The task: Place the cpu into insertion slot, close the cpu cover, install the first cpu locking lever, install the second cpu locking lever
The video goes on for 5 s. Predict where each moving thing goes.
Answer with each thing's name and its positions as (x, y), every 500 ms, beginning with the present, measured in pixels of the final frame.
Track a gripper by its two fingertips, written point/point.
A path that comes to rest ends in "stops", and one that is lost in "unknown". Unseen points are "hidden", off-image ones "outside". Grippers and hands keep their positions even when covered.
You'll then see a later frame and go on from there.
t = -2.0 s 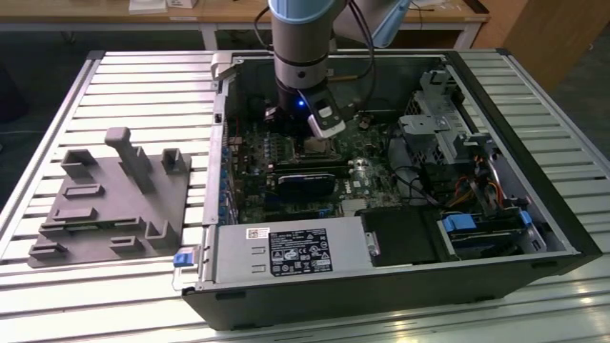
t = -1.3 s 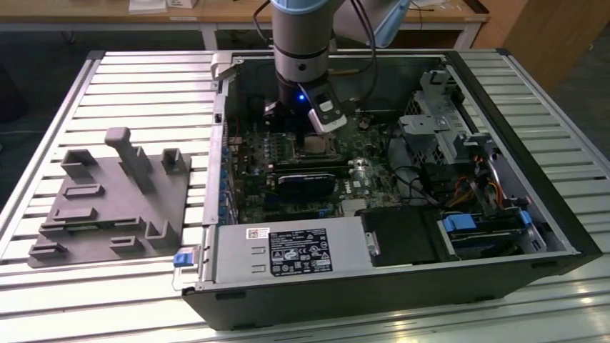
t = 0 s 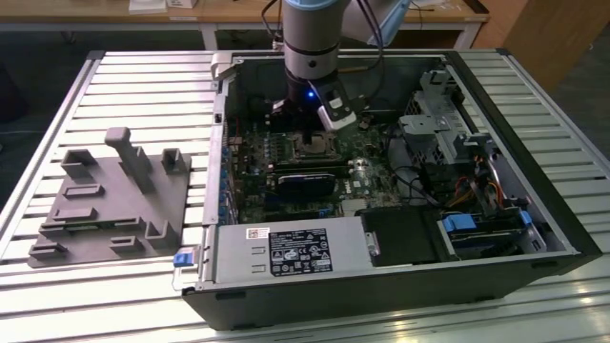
gripper: (307, 144)/(307, 144) (312, 144)/(311, 144) (314, 143)/(314, 143) (314, 141)/(314, 141) (315, 136)/(314, 136) (315, 134)/(315, 134) (315, 134)/(315, 134) (315, 134)/(315, 134) (314, 134)/(313, 134) (307, 135)/(307, 135) (299, 135)/(299, 135)

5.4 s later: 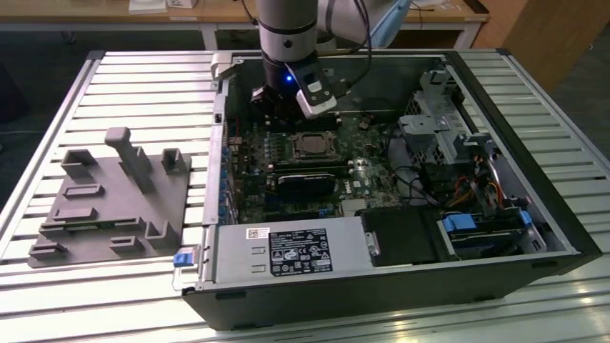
gripper: (293, 136)/(292, 136) (290, 135)/(290, 135) (290, 133)/(290, 133) (290, 130)/(290, 130) (287, 130)/(287, 130) (284, 131)/(284, 131) (282, 127)/(282, 127) (280, 121)/(280, 121) (279, 117)/(279, 117) stops

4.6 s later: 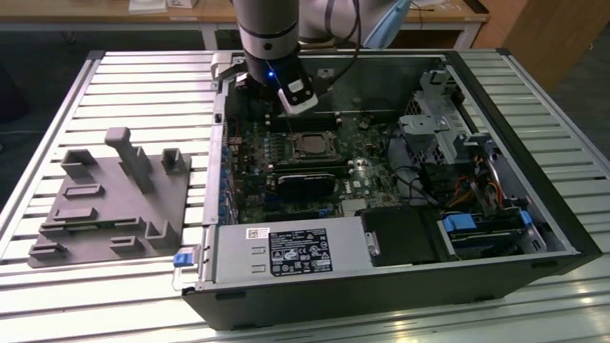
metal cpu locking lever: (289, 122) (289, 122) (289, 122) (290, 121) (292, 121) (296, 120) (304, 124) stops
gripper: (279, 115)/(278, 115) (279, 116)/(278, 116) (280, 116)/(280, 116) (284, 116)/(284, 116) (289, 116)/(289, 116) (294, 115)/(293, 115) (297, 115)/(297, 115) (297, 115)/(297, 115) (302, 116)/(302, 116) (305, 117)/(305, 117) (307, 118)/(306, 118)

